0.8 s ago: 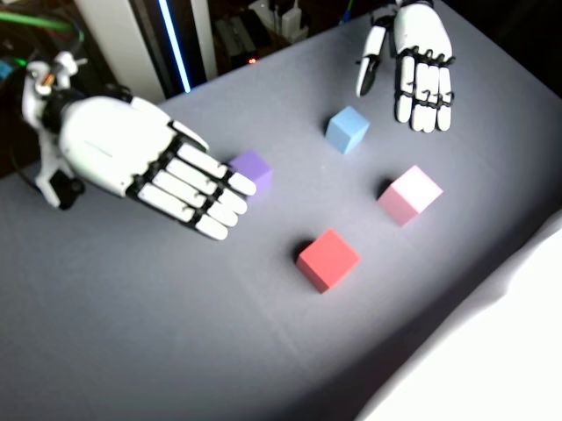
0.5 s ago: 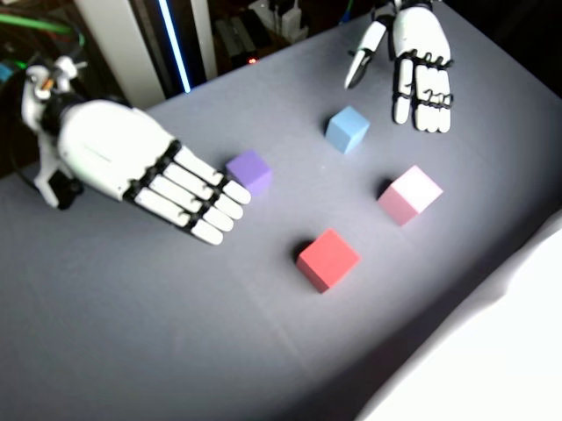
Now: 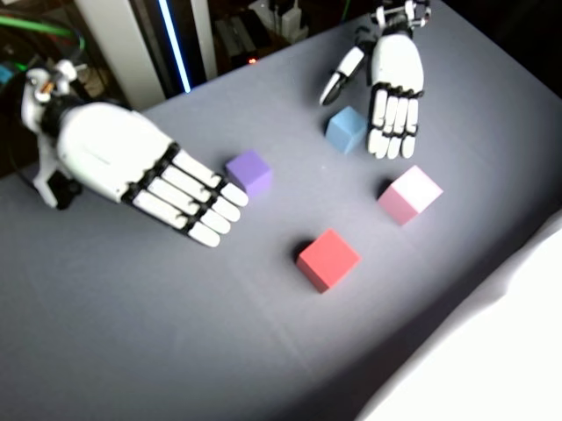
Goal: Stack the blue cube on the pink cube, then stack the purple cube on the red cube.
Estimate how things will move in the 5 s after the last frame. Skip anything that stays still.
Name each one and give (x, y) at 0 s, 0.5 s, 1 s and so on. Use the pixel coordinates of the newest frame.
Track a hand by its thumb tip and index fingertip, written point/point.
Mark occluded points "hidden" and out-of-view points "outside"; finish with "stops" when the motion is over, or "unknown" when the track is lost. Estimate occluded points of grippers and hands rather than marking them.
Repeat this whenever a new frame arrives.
light blue cube: (347, 130) (349, 128) (382, 133) (412, 144) (428, 162) (426, 171) (431, 178) stops
left robot hand: (185, 168)/(246, 202) (180, 173)/(241, 209) (181, 172)/(242, 208) (182, 171)/(243, 207) (183, 171)/(243, 206) (183, 171)/(243, 206) (183, 171)/(242, 206) (200, 149)/(254, 182) (221, 153)/(280, 173) (230, 168)/(284, 190) (238, 163)/(279, 182)
right robot hand: (323, 103)/(373, 152) (332, 125)/(351, 151) (365, 124)/(389, 157) (394, 132)/(423, 171) (406, 153)/(439, 190) (401, 167)/(436, 199) (393, 164)/(462, 204) (385, 111)/(470, 129) (396, 84)/(472, 73) (397, 84)/(472, 81) (397, 83)/(473, 84)

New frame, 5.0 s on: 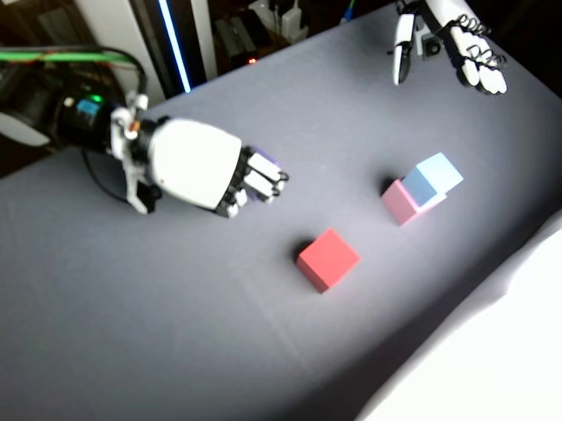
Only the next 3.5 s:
purple cube: (256, 173) (294, 195) (327, 216) (336, 235) (338, 244) (340, 252) (339, 257) (339, 257)
left robot hand: (238, 163)/(279, 182) (275, 183)/(321, 207) (306, 202)/(356, 231) (316, 218)/(366, 254) (319, 226)/(379, 271) (322, 231)/(392, 281) (322, 216)/(398, 258) (302, 162)/(374, 196)
right robot hand: (397, 83)/(473, 84) (394, 85)/(467, 87) (392, 87)/(462, 90) (389, 89)/(458, 93) (388, 88)/(457, 93) (387, 88)/(457, 94) (385, 87)/(455, 93) (381, 81)/(450, 87)

